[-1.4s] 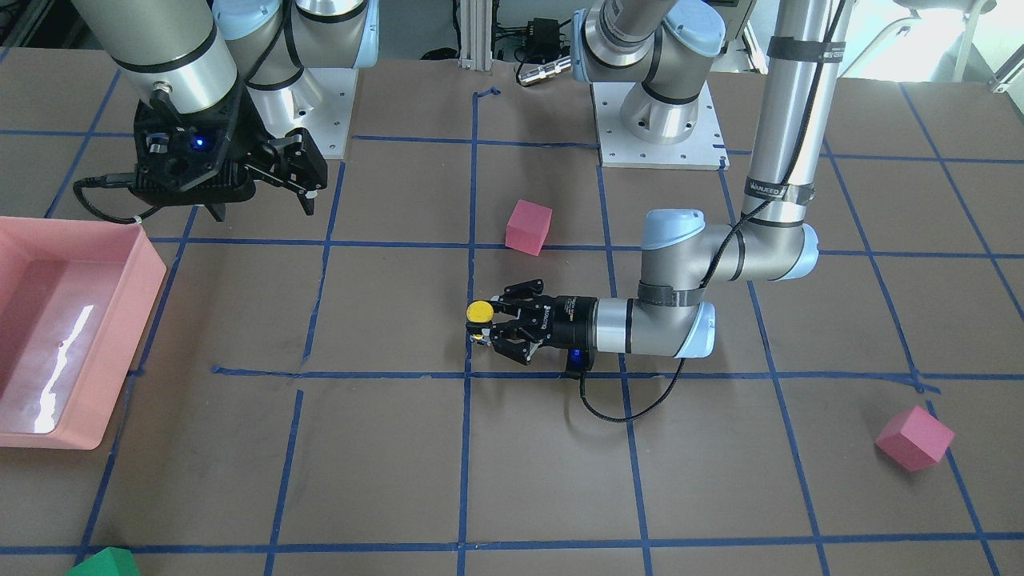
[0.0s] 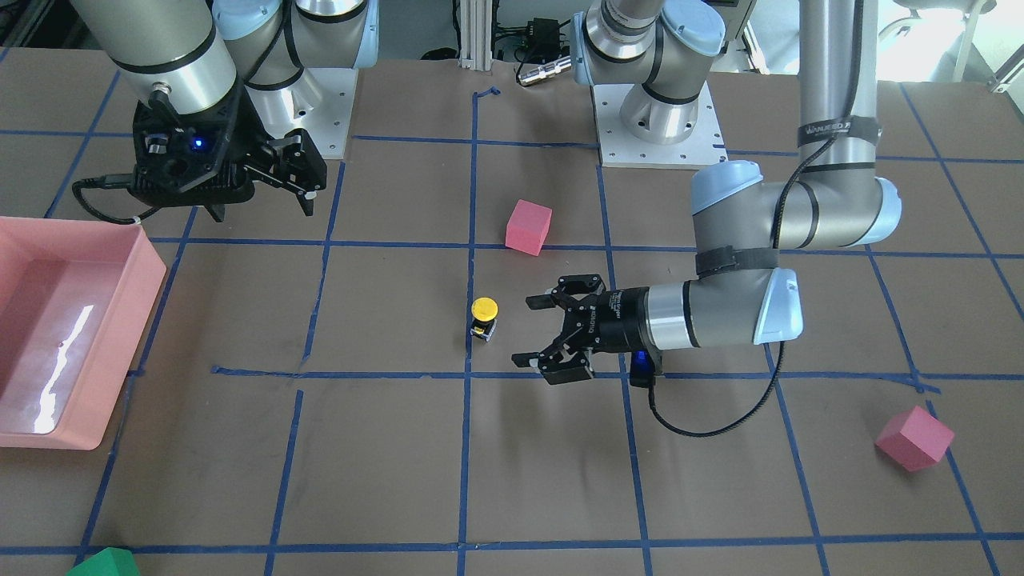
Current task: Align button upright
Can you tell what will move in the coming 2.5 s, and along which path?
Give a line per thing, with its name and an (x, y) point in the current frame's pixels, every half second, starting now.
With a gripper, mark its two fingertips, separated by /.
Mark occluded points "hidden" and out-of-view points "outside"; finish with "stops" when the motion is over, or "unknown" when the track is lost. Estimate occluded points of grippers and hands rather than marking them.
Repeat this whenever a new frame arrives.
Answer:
robot's left gripper: (525, 305)/(512, 358) (609, 322)/(590, 369) (697, 316)/(651, 341) (777, 282)/(711, 296) (770, 229)/(700, 239) (733, 216)/(660, 220)

